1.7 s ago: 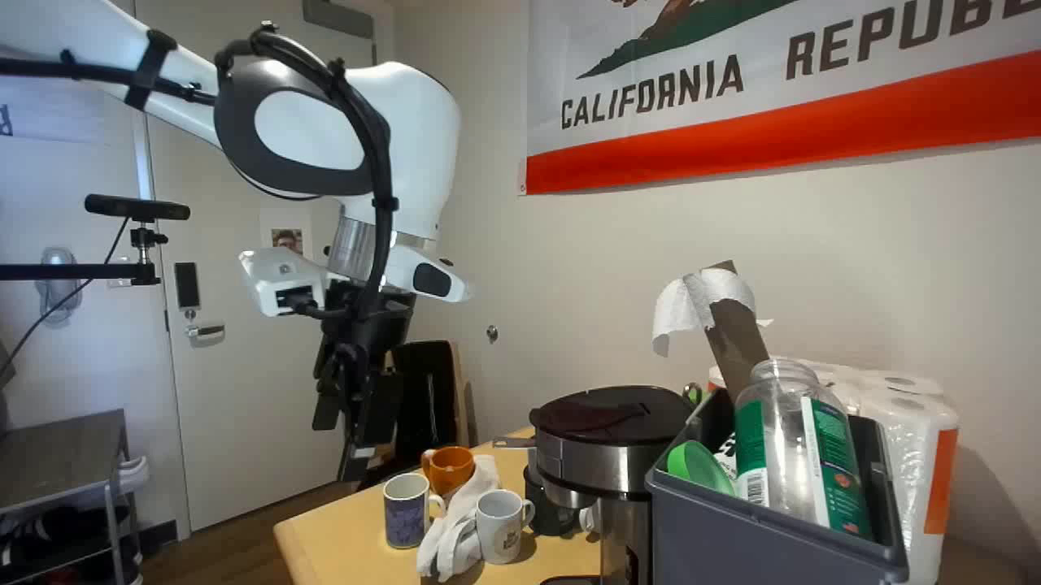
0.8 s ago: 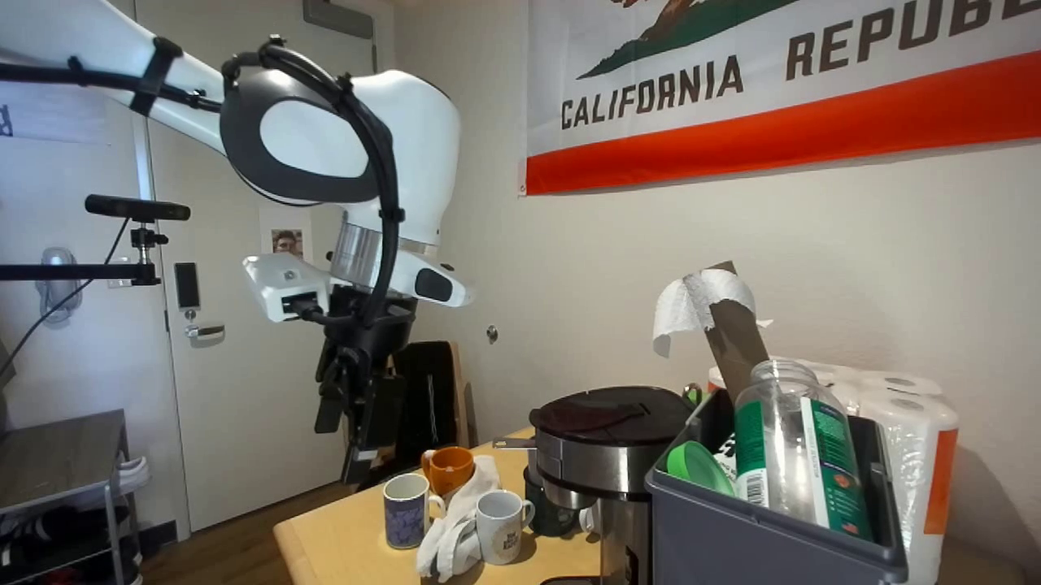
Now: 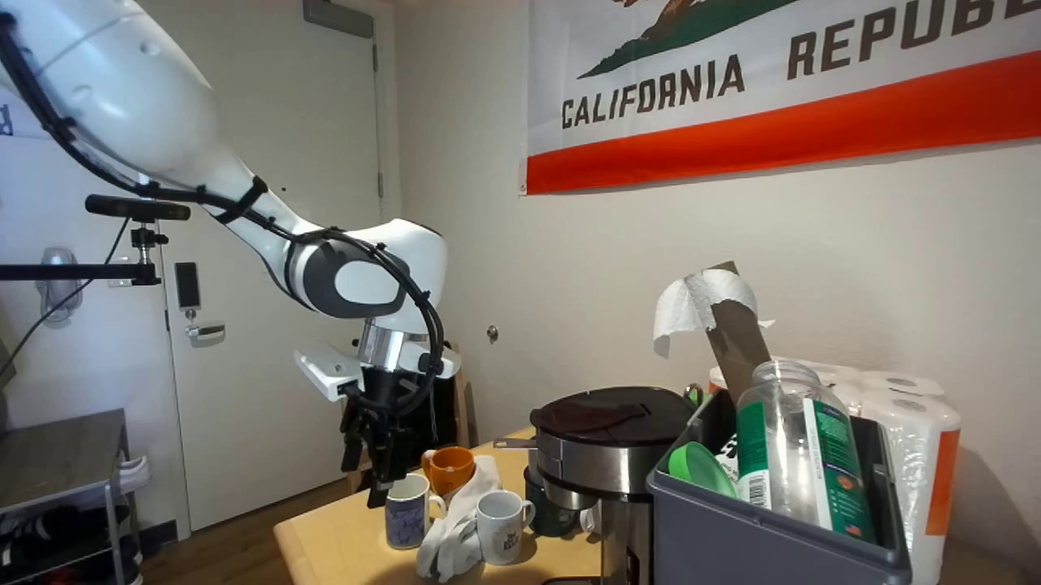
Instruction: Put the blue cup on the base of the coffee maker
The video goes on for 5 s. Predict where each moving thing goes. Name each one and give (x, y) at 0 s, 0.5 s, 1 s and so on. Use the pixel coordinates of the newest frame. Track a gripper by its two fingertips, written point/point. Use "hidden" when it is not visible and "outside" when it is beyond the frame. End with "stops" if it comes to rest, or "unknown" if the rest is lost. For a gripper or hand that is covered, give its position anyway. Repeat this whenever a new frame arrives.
blue patterned mug: (408, 510) (408, 510) (408, 510) (408, 512) (408, 514) (412, 512) (419, 495) (425, 499) (438, 520) (456, 545) (474, 570)
gripper: (378, 503)/(352, 470) (386, 506)/(374, 475) (397, 510)/(399, 480) (401, 520)/(404, 496) (406, 515)/(407, 510) (409, 510)/(409, 508) (419, 489)/(420, 487) (414, 483)/(415, 481) (401, 543)/(404, 541) outside (449, 583)/(452, 580)

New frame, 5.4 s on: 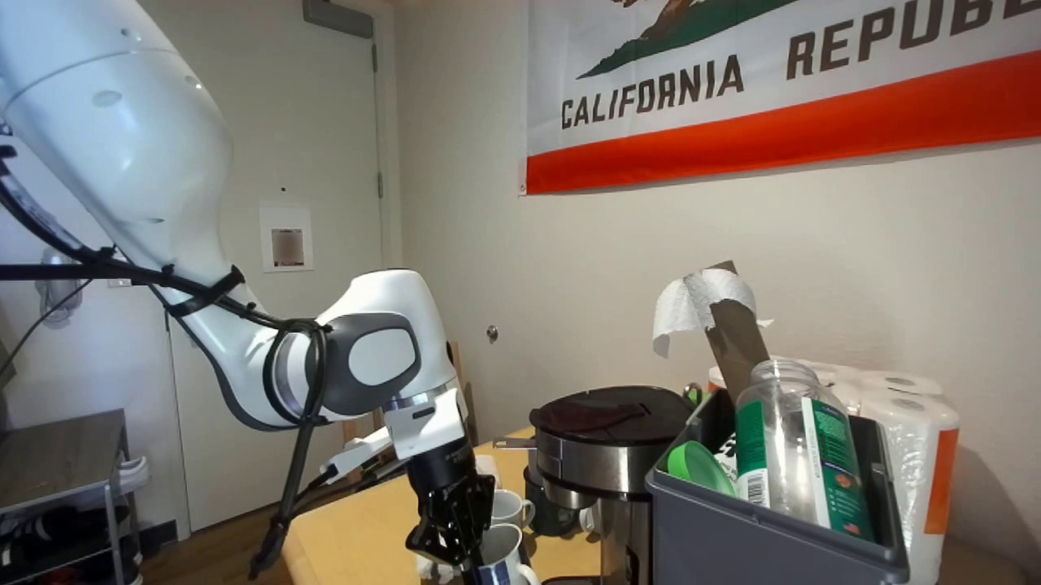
blue patterned mug: (496, 572) (494, 577) (488, 583) (515, 583) (531, 583) (545, 583) (558, 583) stops
gripper: (476, 581)/(478, 577) outside/(478, 583) outside outside outside outside outside outside outside stops

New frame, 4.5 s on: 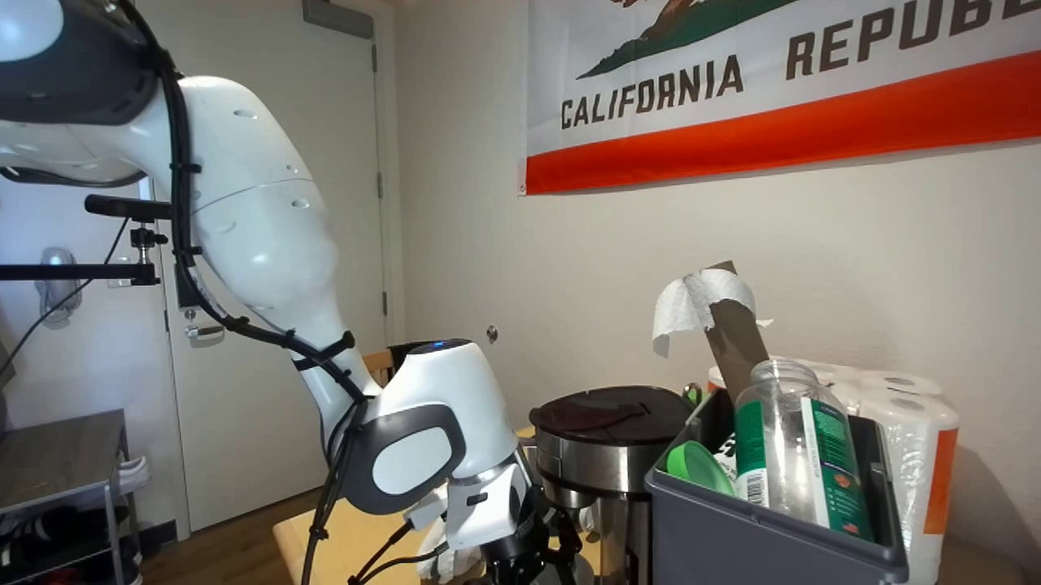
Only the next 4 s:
gripper: outside outside outside/(562, 579) outside/(555, 566) outside/(540, 544) (483, 577)/(528, 521) (474, 539)/(509, 489) (479, 488)/(501, 447) (479, 466)/(491, 432)

